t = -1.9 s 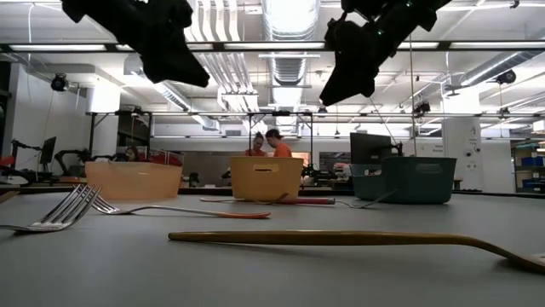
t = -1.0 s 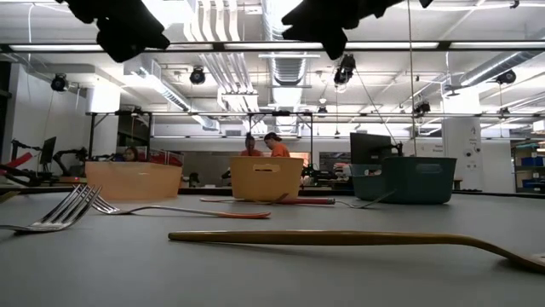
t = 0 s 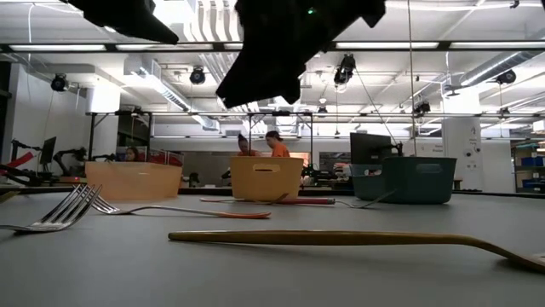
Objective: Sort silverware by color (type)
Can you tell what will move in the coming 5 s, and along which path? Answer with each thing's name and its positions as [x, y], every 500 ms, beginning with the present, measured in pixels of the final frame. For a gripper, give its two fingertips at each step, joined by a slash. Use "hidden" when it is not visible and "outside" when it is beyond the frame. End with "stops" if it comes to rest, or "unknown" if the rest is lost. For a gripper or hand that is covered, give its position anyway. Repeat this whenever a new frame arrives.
orange-handled silver fork: [180, 208] [180, 208] [180, 208] [180, 208] [180, 208] [180, 208] [179, 208] [181, 208] [196, 179] [217, 132] [231, 124]
robot's left gripper: [176, 41]/[172, 39] [176, 7]/[172, 4] [170, 13]/[166, 11] outside stops
robot's right gripper: [220, 98]/[226, 105] [186, 117]/[194, 122] [153, 164]/[164, 166] [156, 192]/[167, 192] [155, 195]/[166, 194] [156, 226]/[167, 223] [157, 226]/[162, 224] [159, 222]/[160, 222] [171, 173]/[172, 173] [189, 130]/[189, 130] [214, 118]/[215, 119]

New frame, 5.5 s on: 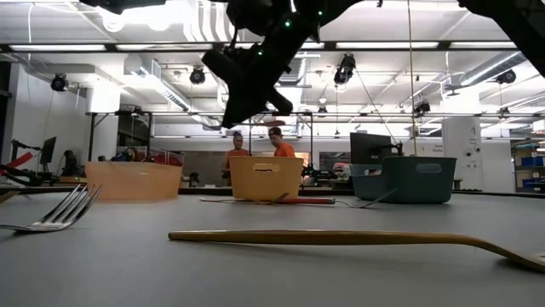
orange-handled silver fork: [244, 125] [253, 130] [267, 137] [275, 144] [277, 159] [278, 159] [278, 159] [278, 144] [278, 147] [278, 148] [276, 155]
robot's left gripper: [164, 1]/outside [166, 7]/[164, 5] [166, 9]/[165, 7] [173, 2]/outside [193, 29]/[193, 31] [197, 52]/[198, 52] [197, 50]/[198, 50] [198, 38]/[199, 39] [203, 32]/[206, 34] [212, 44]/[215, 47] [215, 49]/[219, 52]
robot's right gripper: [227, 126]/[228, 126] [241, 132]/[242, 132] [260, 142]/[260, 142] [263, 144]/[264, 144] [264, 162]/[264, 162] [265, 162]/[266, 162] [264, 162]/[265, 162] [266, 150]/[266, 150] [268, 152]/[269, 152] [269, 153]/[270, 153] [264, 159]/[265, 159]

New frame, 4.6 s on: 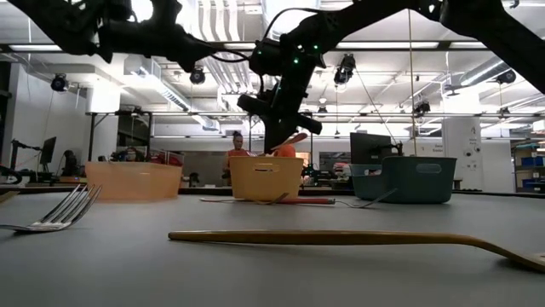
orange-handled silver fork: [278, 148] [276, 157] [275, 159] [274, 161] [273, 160] [272, 160] hidden hidden hidden hidden hidden
robot's right gripper: [268, 152]/[269, 153] [264, 162]/[265, 162] [264, 167]/[264, 167] [263, 167]/[263, 167] [262, 165]/[263, 165] [260, 167]/[260, 167] [260, 181]/[261, 181] [263, 183]/[264, 183] [264, 184]/[265, 184] [265, 192]/[265, 192] [264, 192]/[265, 192]

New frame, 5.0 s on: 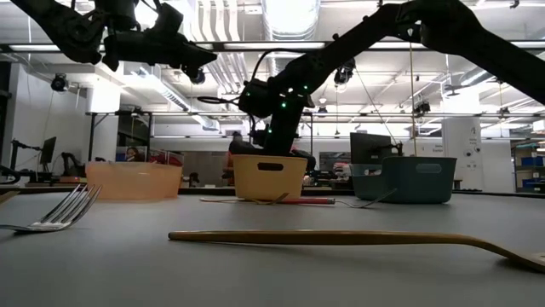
orange-handled silver fork: hidden hidden [269, 172] [272, 166] [276, 163] [277, 165] hidden hidden hidden hidden hidden
robot's left gripper: [212, 54]/[216, 56] [212, 54]/[216, 56] [212, 54]/[216, 56] [212, 54]/[216, 56] [212, 54]/[216, 56] [212, 54]/[216, 56] [212, 54]/[216, 56] [211, 56]/[214, 57] [193, 105]/[196, 104] [151, 128]/[153, 129] [134, 159]/[135, 159]
robot's right gripper: [264, 192]/[265, 192] [263, 192]/[264, 192] [259, 188]/[267, 189] [263, 169]/[274, 171] [267, 175]/[273, 176] [267, 179]/[275, 181] [268, 188]/[276, 189] [265, 143]/[271, 144] [277, 109]/[281, 110] [288, 117]/[292, 118] [290, 121]/[294, 121]

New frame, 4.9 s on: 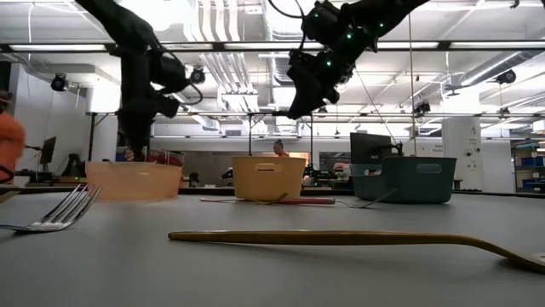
robot's left gripper: [137, 154]/[137, 154] [129, 172]/[130, 171] [133, 174]/[134, 174] [135, 174]/[136, 174] [135, 174]/[135, 174] [150, 174]/[152, 174] [150, 180]/[153, 180] [147, 183]/[150, 184] [152, 185]/[156, 185] stops
robot's right gripper: [289, 119]/[292, 119] [294, 128]/[297, 128] stops

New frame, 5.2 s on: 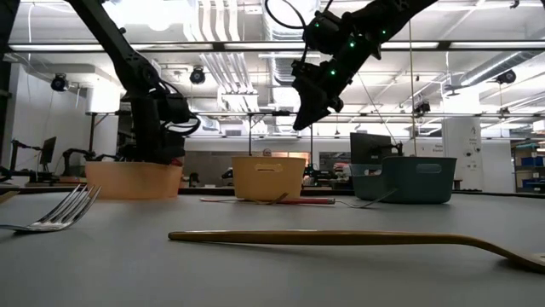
robot's left gripper: [154, 188]/[158, 188] [154, 188]/[157, 188] [154, 187]/[154, 187] [150, 172]/[150, 172] [139, 178]/[140, 178] [135, 188]/[140, 188] [138, 189]/[142, 190] [138, 189]/[142, 190] [141, 188]/[141, 188] [145, 171]/[145, 171] [152, 129]/[152, 129]
robot's right gripper: [295, 130]/[298, 130] [295, 130]/[298, 130] [295, 130]/[298, 130] [295, 130]/[298, 130] [295, 130]/[298, 130] [295, 129]/[297, 129] [295, 129]/[297, 129] [294, 129]/[297, 129] [294, 129]/[297, 129] [295, 129]/[297, 129] [280, 120]/[282, 121]

